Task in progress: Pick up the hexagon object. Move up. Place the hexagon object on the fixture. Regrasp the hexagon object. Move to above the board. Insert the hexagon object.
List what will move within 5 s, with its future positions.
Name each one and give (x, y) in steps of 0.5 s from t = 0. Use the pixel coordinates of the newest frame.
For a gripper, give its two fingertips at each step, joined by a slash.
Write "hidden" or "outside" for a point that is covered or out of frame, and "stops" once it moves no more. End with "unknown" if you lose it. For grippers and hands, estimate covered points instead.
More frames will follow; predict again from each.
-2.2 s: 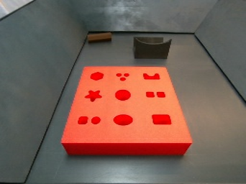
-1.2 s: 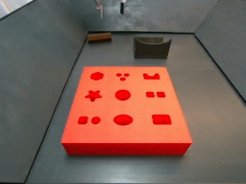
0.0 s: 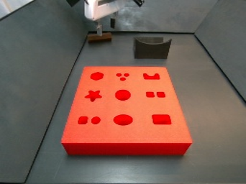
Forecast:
brown hexagonal peg: (100, 37) (99, 37) (98, 36) (98, 36) (98, 35) (98, 29) (97, 20) (96, 9) (95, 3) hidden hidden
gripper: (113, 29)/(102, 35) (111, 36)/(100, 43) (108, 39)/(103, 42) (108, 39)/(103, 42) (107, 38)/(102, 41) (108, 33)/(103, 36) (108, 23)/(103, 26) (108, 13)/(102, 16) outside/(101, 2) outside outside

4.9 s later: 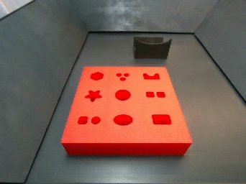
brown hexagonal peg: hidden hidden hidden (147, 3) (152, 6) (151, 22) (151, 33) (151, 39) (151, 41) stops
gripper: outside outside outside (154, 4)/(142, 5) (162, 5)/(150, 5) (161, 21)/(149, 21) (160, 38)/(149, 37) (160, 38)/(150, 38) (169, 30)/(145, 30) (173, 9)/(147, 10) (178, 1)/outside

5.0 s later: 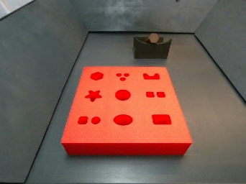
brown hexagonal peg: (151, 41) (151, 41) (151, 41) (151, 41) (151, 41) (151, 41) (151, 41) (151, 41) hidden hidden (150, 26)
gripper: (178, 1)/outside (177, 2)/outside (175, 1)/outside outside outside outside (168, 7)/(142, 6) (164, 24)/(140, 24) (162, 38)/(140, 39) (163, 41)/(141, 41) (156, 36)/(146, 36)

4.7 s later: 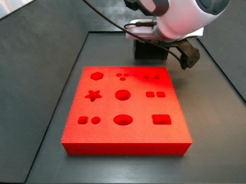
brown hexagonal peg: hidden (150, 26) (147, 10) (145, 0) hidden hidden hidden (112, 0) (104, 4) (98, 18) (96, 32)
gripper: (158, 41)/(145, 41) (155, 28)/(144, 28) (154, 10)/(142, 10) outside outside outside outside outside outside (109, 8)/(90, 6) (110, 21)/(93, 20)

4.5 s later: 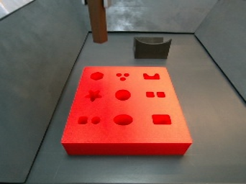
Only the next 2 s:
brown hexagonal peg: (98, 18) (96, 32) (96, 47) (96, 58) (94, 62)
gripper: (109, 8)/(90, 6) (110, 21)/(93, 20) (105, 44)/(90, 41) (105, 55)/(92, 52) (103, 66)/(89, 62)

